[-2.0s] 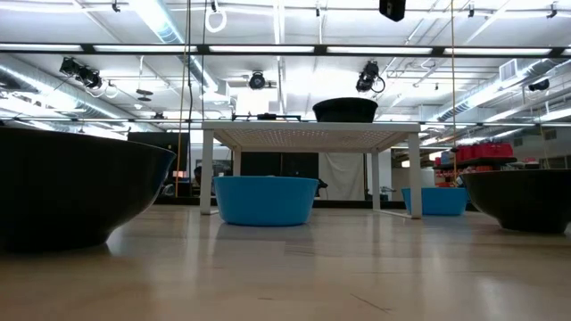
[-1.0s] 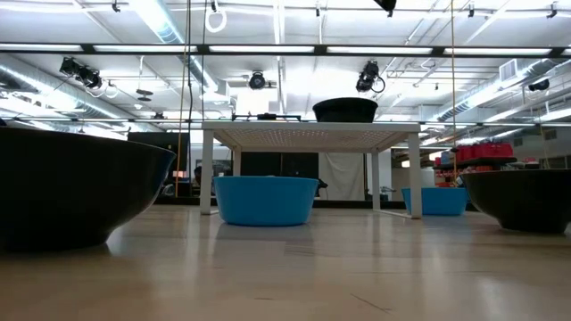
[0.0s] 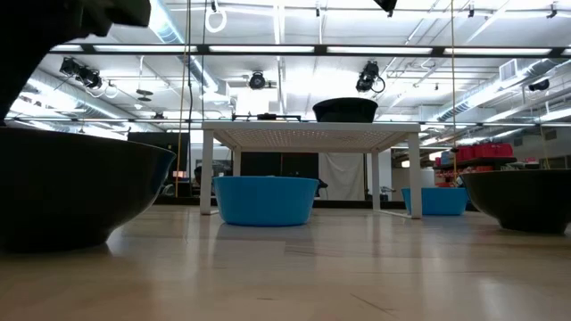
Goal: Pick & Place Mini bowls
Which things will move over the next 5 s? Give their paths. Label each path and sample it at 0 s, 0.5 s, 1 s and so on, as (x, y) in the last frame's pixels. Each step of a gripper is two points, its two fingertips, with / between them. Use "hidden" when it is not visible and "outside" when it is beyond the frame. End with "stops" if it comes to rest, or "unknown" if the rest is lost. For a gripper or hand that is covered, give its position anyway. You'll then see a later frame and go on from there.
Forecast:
black ceramic bowl: (52, 187) (55, 187) (59, 179) (63, 139) (84, 60) (103, 7) (128, 0) (162, 0) (190, 0) (222, 0) (264, 0)
robot's left gripper: outside outside/(1, 181) outside outside (22, 71)/(28, 69) outside outside (118, 5)/(120, 2) outside (185, 2)/(187, 0) (240, 1)/outside

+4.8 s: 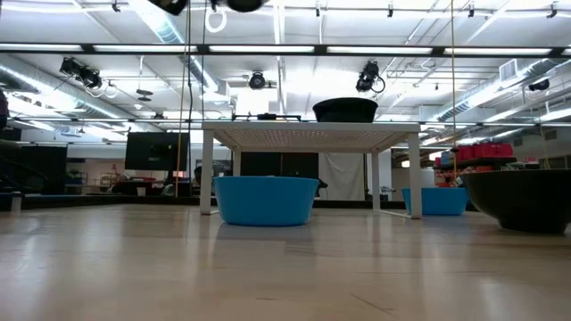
black ceramic bowl: (247, 0) (288, 0) (286, 0) (283, 0) (282, 0) hidden hidden hidden hidden hidden hidden
robot's left gripper: (216, 2)/outside (258, 9)/(260, 7) (265, 16)/(267, 14) (258, 8)/(259, 5) (244, 6)/(246, 4) outside outside outside outside outside outside

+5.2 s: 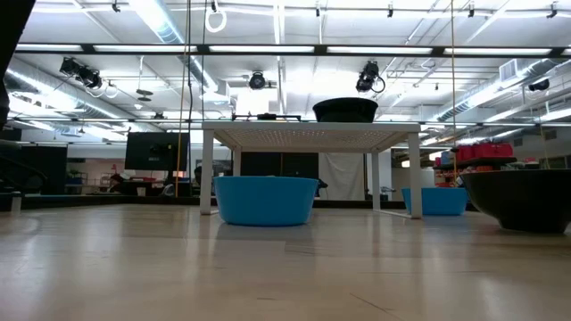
black ceramic bowl: hidden hidden hidden hidden hidden hidden (306, 9) (314, 26) (324, 48) (335, 70) (341, 74)
robot's right gripper: outside outside outside outside outside outside outside outside (343, 23)/(343, 23) (349, 53)/(349, 53) (355, 60)/(355, 60)

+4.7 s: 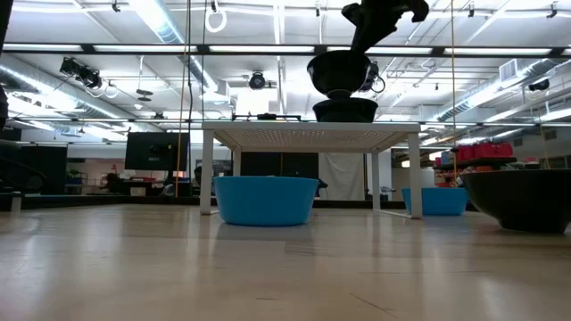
black ceramic bowl: (339, 73) (342, 75) (344, 78) (346, 85) (345, 94) (345, 101) stops
robot's right gripper: (353, 57)/(353, 57) (356, 60)/(356, 60) (356, 59)/(356, 59) (356, 62)/(356, 62) (361, 83)/(361, 83) (360, 84)/(358, 83) (360, 82)/(355, 82) (343, 52)/(342, 54) (341, 22)/(340, 24) (368, 14)/(366, 21) (391, 14)/(388, 26)

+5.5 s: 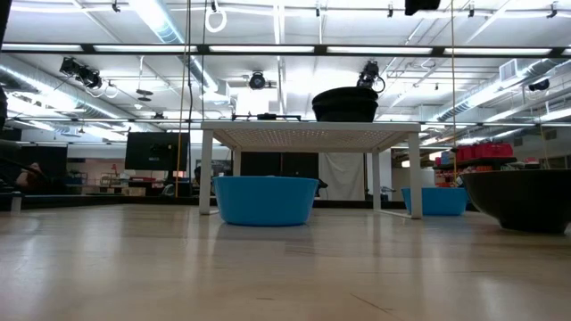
black ceramic bowl: (530, 200) (530, 200) (530, 200) (530, 200) (530, 200) (530, 200) (531, 200) (538, 196) (541, 181) (534, 153) (519, 102)
robot's right gripper: outside/(408, 15) outside/(420, 2) outside (457, 36)/(476, 49) (464, 91)/(489, 103) (471, 158)/(494, 162) (475, 197)/(494, 195) (511, 208)/(518, 207) (517, 177)/(517, 176) (521, 156)/(521, 156) (524, 107)/(524, 107)

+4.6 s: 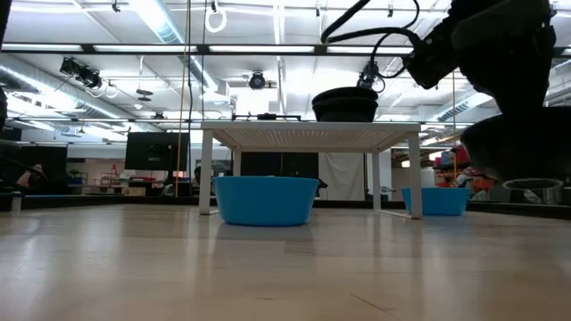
black ceramic bowl: (532, 145) (514, 86) (496, 47) (463, 37) (414, 44) (391, 51) (365, 38) (347, 37) (342, 59) (343, 80) (344, 92)
robot's right gripper: (525, 148)/(525, 148) (525, 84)/(524, 85) (510, 31)/(509, 32) (496, 23)/(495, 24) (447, 41)/(446, 42) (419, 55)/(418, 54) (393, 50)/(392, 49) (367, 38)/(366, 38) (366, 58)/(365, 58) (368, 83)/(367, 83) (368, 92)/(365, 91)

